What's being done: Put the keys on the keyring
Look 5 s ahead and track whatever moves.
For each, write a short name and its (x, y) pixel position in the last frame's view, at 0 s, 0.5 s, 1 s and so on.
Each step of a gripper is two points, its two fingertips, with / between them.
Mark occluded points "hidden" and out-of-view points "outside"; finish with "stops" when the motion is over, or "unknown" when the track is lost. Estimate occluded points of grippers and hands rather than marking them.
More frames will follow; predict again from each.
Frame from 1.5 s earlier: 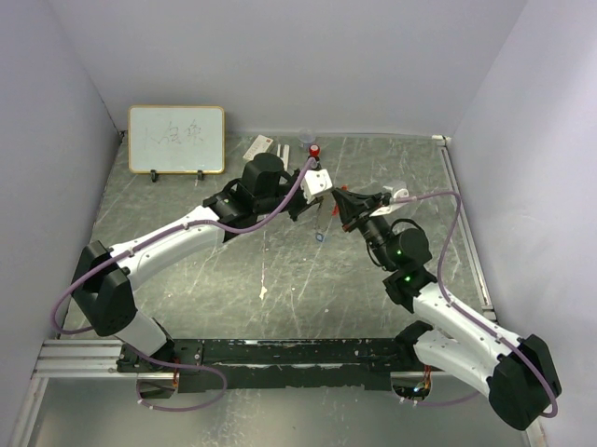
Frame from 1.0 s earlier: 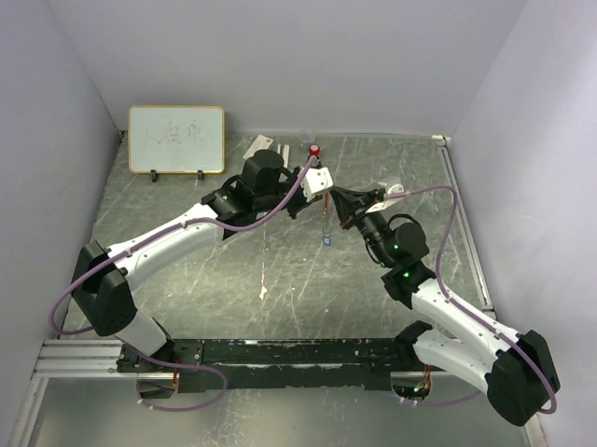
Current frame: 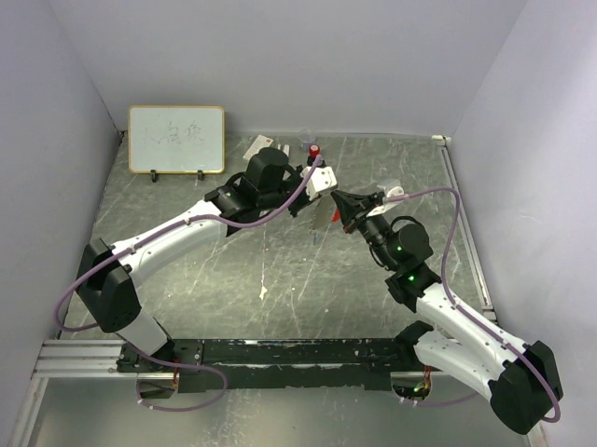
key with blue tag: (314, 237) (313, 236) (313, 235) (313, 241) (323, 241) (324, 240) (314, 242) (318, 237) (323, 237) (322, 247) (314, 242)

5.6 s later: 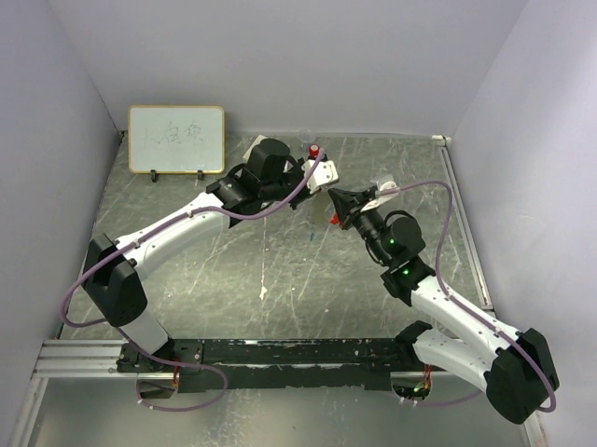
key with blue tag: (312, 235) (331, 238) (329, 240) (321, 244) (311, 244) (312, 241) (319, 239) (317, 247) (317, 254) (315, 252) (317, 245)

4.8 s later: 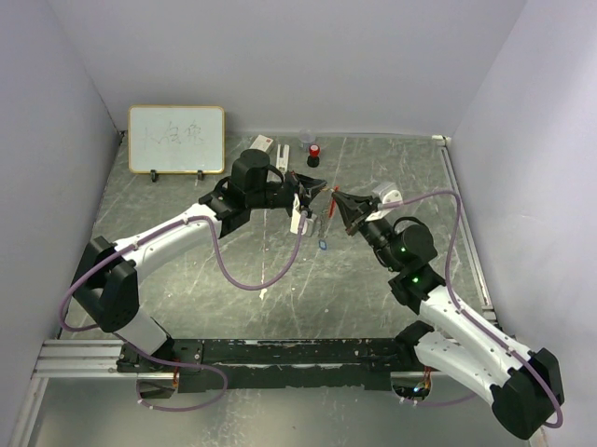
metal keyring holder with red handle: (330, 208) (328, 207) (329, 204) (327, 203) (326, 203) (327, 206) (330, 204) (327, 200) (319, 192) (323, 192) (328, 194)
key with blue tag: (323, 244) (314, 244) (317, 237) (326, 237) (309, 239) (315, 236) (317, 229) (310, 230) (303, 217) (314, 224) (329, 233)
key with yellow tag: (325, 188) (325, 188) (325, 189) (325, 187) (323, 182) (323, 179) (324, 177) (323, 176) (321, 174) hidden hidden
robot's left gripper: (325, 185)/(325, 185) (325, 185)/(325, 185) (325, 187)/(325, 187) (325, 187)/(325, 187) (324, 181)/(324, 181) (324, 177)/(324, 177) (324, 174)/(324, 174) (323, 175)/(323, 175) (321, 172)/(321, 172) stops
robot's right gripper: (334, 191)/(335, 191) (334, 188)/(335, 187) (333, 187)/(333, 187) (331, 187)/(332, 186) (330, 188)/(331, 187) (330, 188)/(331, 187) (332, 187)/(333, 186) (333, 187)/(334, 186) (335, 192)/(359, 180) (365, 195)/(393, 192) (363, 204)/(390, 201)

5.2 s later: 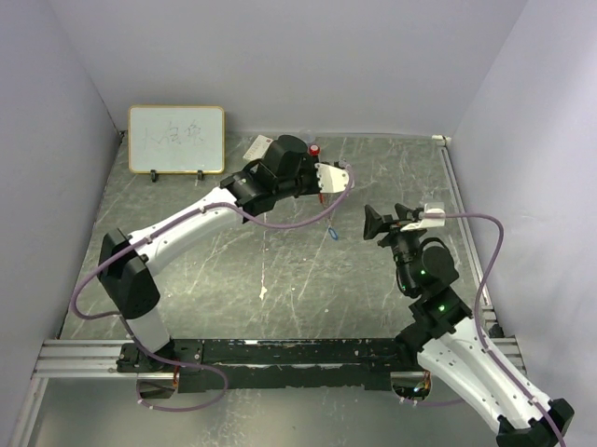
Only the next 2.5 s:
metal keyring holder with red handle: (327, 194) (338, 182) (319, 205) (312, 216) (303, 221) (300, 223)
key with blue tag: (333, 233) (336, 218) (329, 226) (336, 229) stops
robot's left gripper: (319, 172)/(319, 172) (340, 164)/(340, 164) (313, 189)/(313, 189) (287, 204)/(287, 204) (262, 202)/(274, 217) (228, 179)/(256, 189)
robot's right gripper: (368, 204)/(396, 203) (372, 209)/(400, 208) (370, 211)/(398, 210) (363, 213)/(390, 211) (356, 215)/(382, 213) (346, 216)/(379, 214)

